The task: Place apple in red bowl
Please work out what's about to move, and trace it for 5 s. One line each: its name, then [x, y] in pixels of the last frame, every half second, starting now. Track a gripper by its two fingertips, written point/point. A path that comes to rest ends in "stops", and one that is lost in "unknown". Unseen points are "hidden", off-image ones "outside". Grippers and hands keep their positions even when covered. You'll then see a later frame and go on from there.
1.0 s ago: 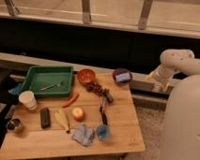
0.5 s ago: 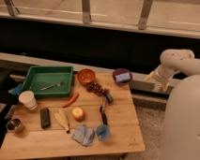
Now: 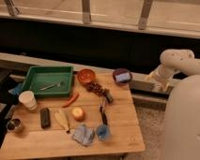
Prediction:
robot's right gripper: [148, 80]/[167, 89] [148, 80]/[167, 89] [147, 80]/[166, 89] [138, 79]/[157, 87] [119, 82]/[138, 87] [107, 86]/[126, 88] [106, 87]/[125, 88] [92, 92]/[110, 92] [81, 100]/[99, 96] [78, 103]/[95, 98] [72, 105]/[90, 99]

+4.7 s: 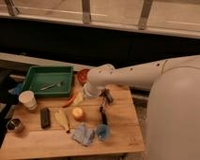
red-yellow apple: [78, 114] [78, 114] [78, 114] [78, 114] [79, 109] [84, 96] [86, 87] [85, 81] [84, 75] [83, 73] [82, 72]
robot's right gripper: [77, 103]/[95, 98] [71, 106]/[89, 101] [70, 112]/[87, 107] [73, 114]/[83, 111] [79, 110]/[80, 109] [84, 97]/[85, 96] [91, 85]/[92, 84] [90, 84]/[91, 83] [88, 73]/[89, 73] [82, 71]/[84, 70] [77, 71]/[89, 71]

